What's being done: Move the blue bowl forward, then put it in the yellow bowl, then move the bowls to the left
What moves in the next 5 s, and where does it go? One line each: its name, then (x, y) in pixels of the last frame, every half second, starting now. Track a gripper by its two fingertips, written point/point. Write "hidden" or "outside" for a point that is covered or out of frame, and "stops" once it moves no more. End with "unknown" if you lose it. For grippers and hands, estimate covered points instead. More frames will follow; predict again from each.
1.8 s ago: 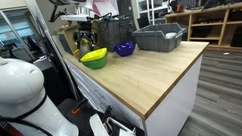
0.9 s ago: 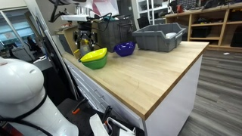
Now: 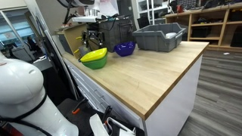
blue bowl: (125, 49) (125, 49) (125, 49) (125, 49) (125, 49) (125, 49) (125, 49) (125, 48) (124, 48) (121, 48) (120, 50)
gripper: (100, 49)/(88, 48) (109, 48)/(98, 48) (119, 46)/(109, 47) (125, 47)/(115, 47) (131, 44)/(122, 45) (138, 43)/(129, 44) (139, 47)/(132, 48) (137, 49)/(135, 49) (132, 48)/(131, 48) (128, 45)/(128, 45) (127, 47)/(126, 47)

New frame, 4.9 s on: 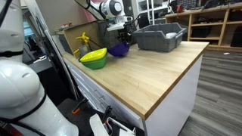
blue bowl: (119, 49) (124, 52) (124, 54) (124, 56) (124, 57) (124, 57) (124, 57) (124, 57) (124, 57) (126, 56) (126, 54)
gripper: (127, 47)/(126, 47) (132, 48)/(131, 48) (134, 51)/(131, 51) (131, 49)/(123, 51) (134, 46)/(124, 48) (138, 50)/(129, 50) (139, 54)/(131, 52) (139, 54)/(131, 52) (137, 58)/(132, 56) (134, 58)/(133, 58) (132, 55)/(132, 55)

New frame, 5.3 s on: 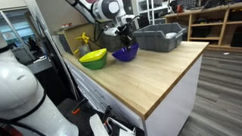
blue bowl: (126, 53) (122, 46) (120, 38) (111, 31) (98, 30) (92, 40) (91, 50) (93, 56) stops
gripper: (130, 51)/(129, 50) (126, 41)/(126, 41) (123, 32)/(123, 32) (117, 25)/(116, 25) (105, 25)/(104, 25) (98, 35)/(98, 35) (102, 46)/(101, 46) (104, 51)/(104, 51) (106, 52)/(106, 52) (106, 54)/(105, 54) (108, 56)/(104, 56)

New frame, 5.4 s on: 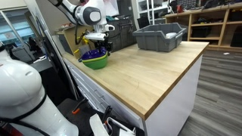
gripper: (109, 55)/(101, 54) (109, 44)/(99, 43) (116, 35)/(107, 36) (115, 44)/(110, 45) (103, 53)/(103, 53) (94, 63)/(94, 63) (95, 63)/(95, 63) (97, 62)/(97, 62) (100, 58)/(100, 58) (104, 52)/(104, 52) (111, 46)/(111, 46)

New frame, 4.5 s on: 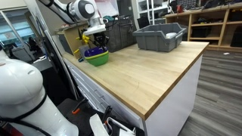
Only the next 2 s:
gripper: (105, 51)/(105, 51) (111, 46)/(111, 46) (114, 41)/(110, 41) (114, 32)/(105, 33) (113, 27)/(104, 29)

